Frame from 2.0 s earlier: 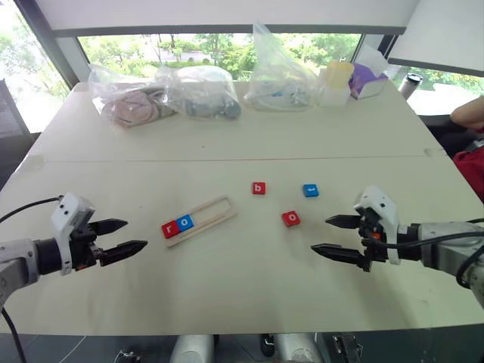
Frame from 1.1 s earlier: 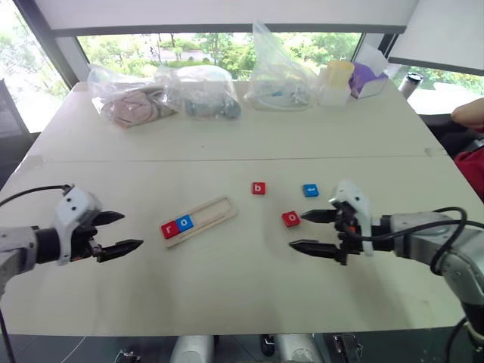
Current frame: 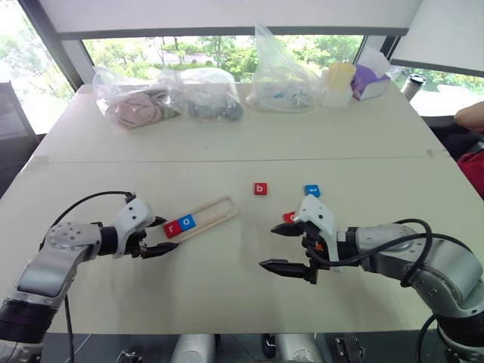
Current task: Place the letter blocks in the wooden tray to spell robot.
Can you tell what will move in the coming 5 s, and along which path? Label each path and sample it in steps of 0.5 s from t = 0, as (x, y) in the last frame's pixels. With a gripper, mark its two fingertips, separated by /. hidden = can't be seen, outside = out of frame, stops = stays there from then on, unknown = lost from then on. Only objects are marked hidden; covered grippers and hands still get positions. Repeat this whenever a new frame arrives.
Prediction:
wooden tray: (202, 221) (219, 226) (225, 223) (221, 224) stops
red block with letter r: (172, 228) (188, 225) (197, 219) (193, 220) stops
blue block with letter o: (187, 222) (203, 224) (212, 219) (208, 220) stops
red block with letter b: (260, 189) (265, 189) (262, 189) (258, 189) (253, 184) (251, 183) (248, 183) (259, 175) (321, 220) (324, 225) (324, 225)
blue block with letter t: (312, 191) (317, 192) (313, 191) (309, 191) (307, 189) hidden hidden hidden (302, 188) stops
left gripper: (167, 220)/(179, 244) (187, 214)/(190, 243) (197, 207)/(194, 238) (188, 206)/(187, 237) (177, 196)/(185, 227) (176, 187)/(189, 216) (175, 178)/(192, 204) (187, 178)/(203, 205) (231, 187)/(242, 220) (234, 191)/(244, 223) (233, 208)/(234, 248)
right gripper: (270, 231)/(259, 263) (282, 222)/(268, 252) (293, 217)/(275, 241) (271, 180)/(246, 199) (248, 173)/(236, 194) (245, 172)/(234, 192) (242, 171)/(233, 190) (253, 169)/(250, 178) (320, 215)/(313, 227) (333, 213)/(309, 209) (338, 197)/(327, 228)

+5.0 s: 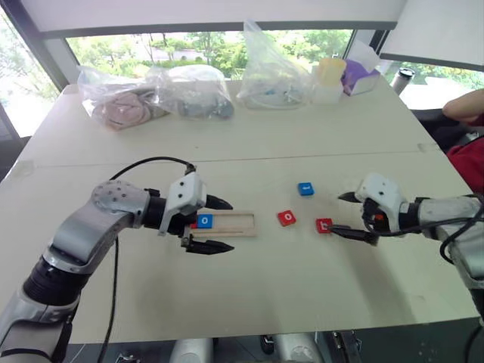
wooden tray: (218, 224) (219, 223) (216, 223) (220, 222) (220, 220) (220, 216) (221, 212) (223, 211) (225, 211) (220, 211) (219, 211)
red block with letter r: (190, 221) (191, 220) (187, 221) (191, 219) (191, 218) (192, 215) (192, 213) (194, 212) (196, 211) (191, 213) (191, 213)
blue block with letter o: (204, 221) (206, 220) (202, 221) (206, 219) (206, 217) (206, 214) (206, 210) (208, 210) (210, 209) (206, 209) (205, 210)
red block with letter b: (324, 225) (325, 225) (280, 201) (230, 215) (221, 217) (221, 213) (221, 209) (224, 207) (226, 206) (222, 206) (221, 206)
left gripper: (233, 208)/(234, 248) (216, 210)/(221, 247) (188, 207)/(196, 241) (171, 209)/(181, 242) (172, 209)/(182, 242) (174, 207)/(185, 240) (177, 206)/(188, 238) (184, 205)/(195, 238) (190, 204)/(201, 238) (205, 204)/(216, 240) (209, 207)/(216, 242)
right gripper: (338, 197)/(327, 228) (325, 210)/(324, 243) (280, 192)/(277, 212) (230, 205)/(228, 223) (221, 207)/(220, 227) (221, 199)/(219, 226) (220, 192)/(219, 224) (231, 183)/(223, 212) (245, 173)/(231, 199) (285, 190)/(264, 209) (295, 202)/(278, 222)

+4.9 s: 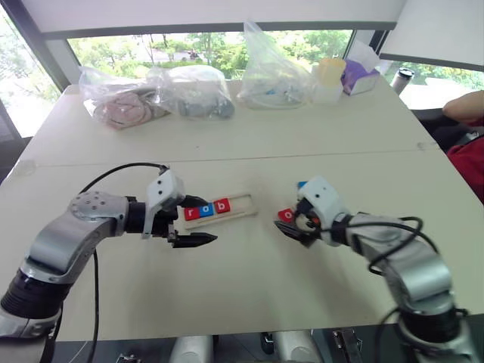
red block with letter o: (287, 216) (284, 216) (273, 206) (256, 189) (242, 197) (232, 202) (230, 203) (231, 203) (231, 205) stops
left gripper: (209, 203)/(218, 237) (209, 222)/(209, 264) (189, 221)/(193, 259) (166, 220)/(175, 253) (166, 221)/(177, 253) (166, 219)/(178, 250) (168, 219)/(180, 250) (169, 216)/(181, 247) (171, 215)/(183, 245) (172, 214)/(185, 244) (194, 194)/(208, 225)
right gripper: (295, 204)/(274, 222) (293, 191)/(297, 225) (278, 190)/(280, 214) (257, 181)/(257, 197) (243, 188)/(245, 204) (233, 193)/(234, 209) (231, 193)/(232, 209) (226, 180)/(228, 206) (231, 170)/(231, 199) (238, 163)/(236, 191) (291, 135)/(271, 151)

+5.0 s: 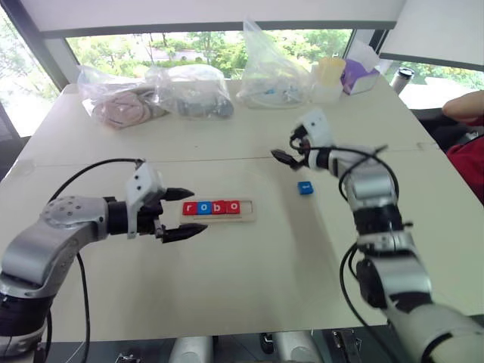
blue block with letter t: (305, 188) (303, 187) (302, 186) (303, 185) (307, 174) (292, 202) (291, 216) (295, 219) (295, 219) (280, 204) (259, 200)
left gripper: (194, 194)/(208, 225) (207, 188)/(218, 219) (199, 195)/(211, 227) (195, 197)/(208, 229) (198, 195)/(211, 227) (200, 195)/(212, 226) (205, 194)/(216, 225) (202, 201)/(211, 234) (196, 212)/(203, 247) (188, 215)/(195, 249) (181, 214)/(190, 246)
right gripper: (291, 135)/(271, 151) (310, 166)/(284, 187) (303, 175)/(296, 201) (297, 179)/(295, 196) (300, 170)/(295, 180) (285, 192)/(277, 199) (299, 188)/(280, 197) (308, 178)/(291, 199) (301, 201)/(297, 230) (282, 194)/(280, 215) (261, 192)/(260, 208)

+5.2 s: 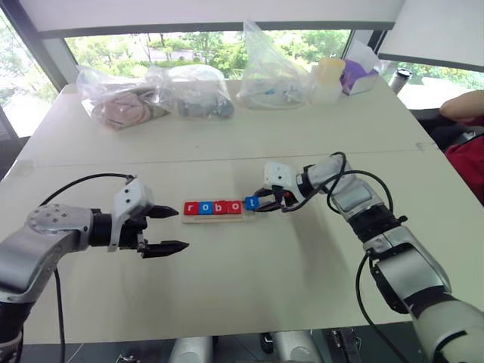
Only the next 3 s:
blue block with letter t: (252, 203) (247, 205) (242, 204) (243, 206) stops
left gripper: (179, 213)/(189, 244) (180, 211)/(191, 242) (181, 209)/(193, 240) (181, 208)/(193, 239) (182, 206)/(194, 237) (182, 206)/(194, 236) (174, 209)/(187, 239)
right gripper: (253, 194)/(253, 210) (249, 197)/(249, 213) (244, 195)/(242, 213) (242, 181)/(243, 210) (255, 162)/(250, 191) (253, 173)/(250, 202) (261, 170)/(255, 199)

